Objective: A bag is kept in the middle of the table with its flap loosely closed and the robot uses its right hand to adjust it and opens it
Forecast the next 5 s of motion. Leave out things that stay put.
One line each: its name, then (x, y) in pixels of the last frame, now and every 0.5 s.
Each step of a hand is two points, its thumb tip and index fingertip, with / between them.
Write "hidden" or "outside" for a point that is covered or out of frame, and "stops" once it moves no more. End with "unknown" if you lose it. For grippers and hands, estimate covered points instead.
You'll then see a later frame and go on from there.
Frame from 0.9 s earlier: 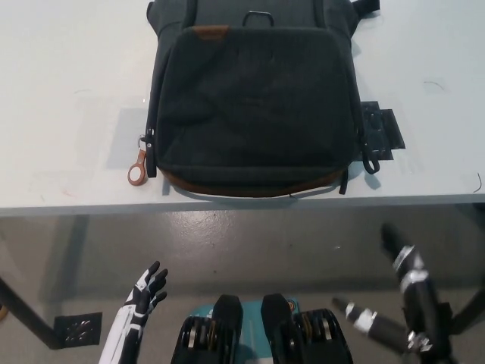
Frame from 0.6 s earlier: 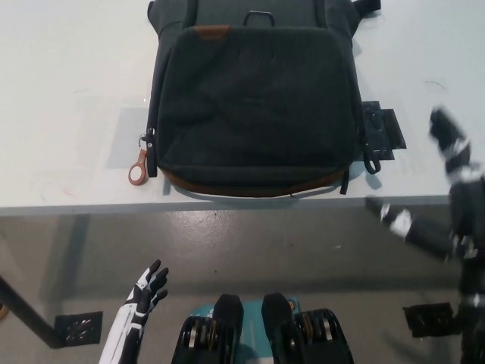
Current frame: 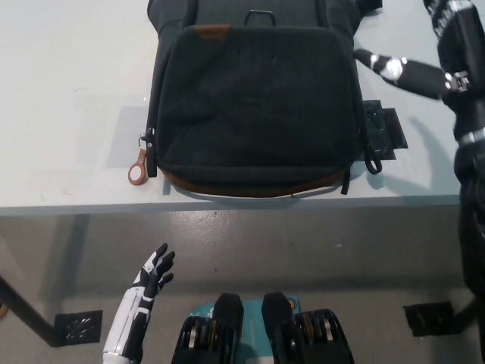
dark grey backpack with flap: (255, 95) (255, 95) (255, 94) (255, 93) (260, 92) (261, 91) (261, 102) (259, 132) (260, 154) stops
left robot hand: (154, 273)/(165, 244) (159, 277)/(171, 248) (161, 280)/(174, 251) (163, 280)/(175, 251) (164, 275)/(176, 246) (164, 273)/(176, 244) (164, 264)/(177, 236) (148, 254)/(164, 225) (119, 238)/(139, 210) (96, 223)/(118, 195) (97, 227)/(119, 199)
right robot hand: (355, 53)/(415, 0) (308, 61)/(350, 0) (294, 77)/(326, 12) (309, 57)/(326, 24) (320, 53)/(337, 25) (328, 83)/(345, 54) (333, 149)/(350, 115) (327, 248)/(337, 190) (330, 331)/(333, 258) (367, 351)/(376, 272) (392, 305)/(416, 258)

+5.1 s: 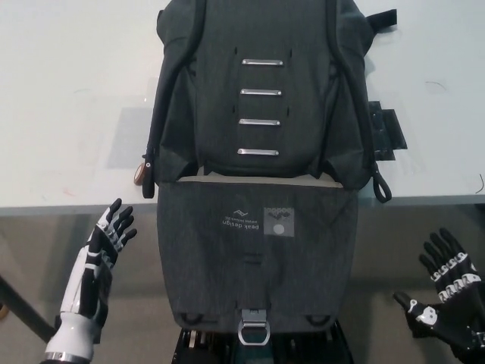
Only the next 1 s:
left robot hand: (97, 227)/(119, 199) (102, 228)/(124, 201) (108, 253)/(131, 225)
right robot hand: (395, 295)/(421, 256) (391, 288)/(416, 250) (386, 289)/(410, 252)

